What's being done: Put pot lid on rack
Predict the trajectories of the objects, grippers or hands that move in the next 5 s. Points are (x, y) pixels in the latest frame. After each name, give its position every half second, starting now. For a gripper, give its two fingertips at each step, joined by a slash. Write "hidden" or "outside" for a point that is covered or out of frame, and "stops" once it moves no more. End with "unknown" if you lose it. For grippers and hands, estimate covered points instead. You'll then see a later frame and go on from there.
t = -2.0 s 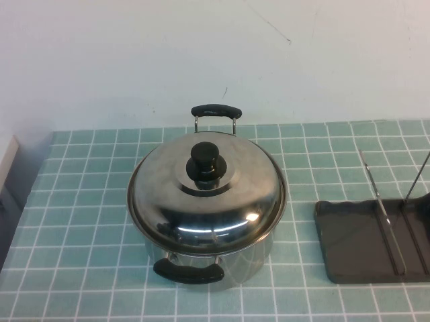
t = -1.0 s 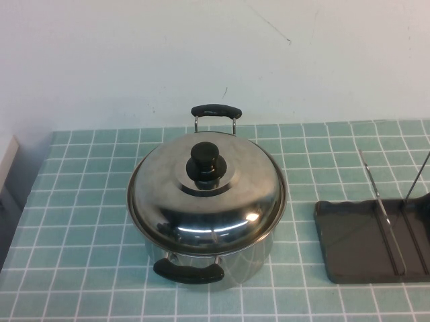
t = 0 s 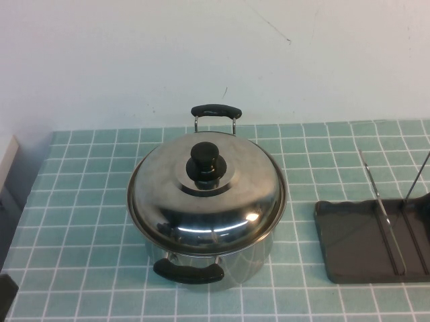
steel pot lid with black knob: (207, 191) (207, 191) (207, 191) (207, 191) (217, 187) (241, 176) (265, 165) (281, 160) (279, 163) (292, 154) (338, 127)
left gripper: (13, 280)/(15, 321) (27, 203)/(30, 279) (138, 135)/(150, 197) (186, 133)/(228, 165) (200, 134)/(239, 160) (223, 118)/(253, 142) (247, 103)/(267, 123) (262, 94)/(276, 113) (263, 95)/(277, 114) (254, 92)/(271, 111) (234, 83)/(259, 102)
right gripper: outside outside outside outside outside outside outside outside (376, 134)/(378, 158) (370, 131)/(376, 150) (383, 108)/(394, 116)

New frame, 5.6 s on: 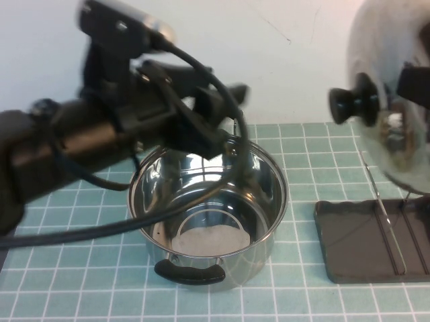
steel pot lid with black knob: (393, 94) (405, 144) (398, 151) (401, 171) (403, 186) (403, 192) stops
left gripper: (210, 72)/(245, 92) (161, 89)/(162, 160) (155, 91)/(161, 160) (149, 90)/(159, 158) (118, 87)/(135, 155) (60, 81)/(89, 152) outside outside outside outside outside
right gripper: (399, 82)/(417, 74) (395, 146)/(411, 140) (378, 150)/(395, 144) (386, 155)/(405, 143) (390, 159)/(411, 143) outside outside outside outside outside outside

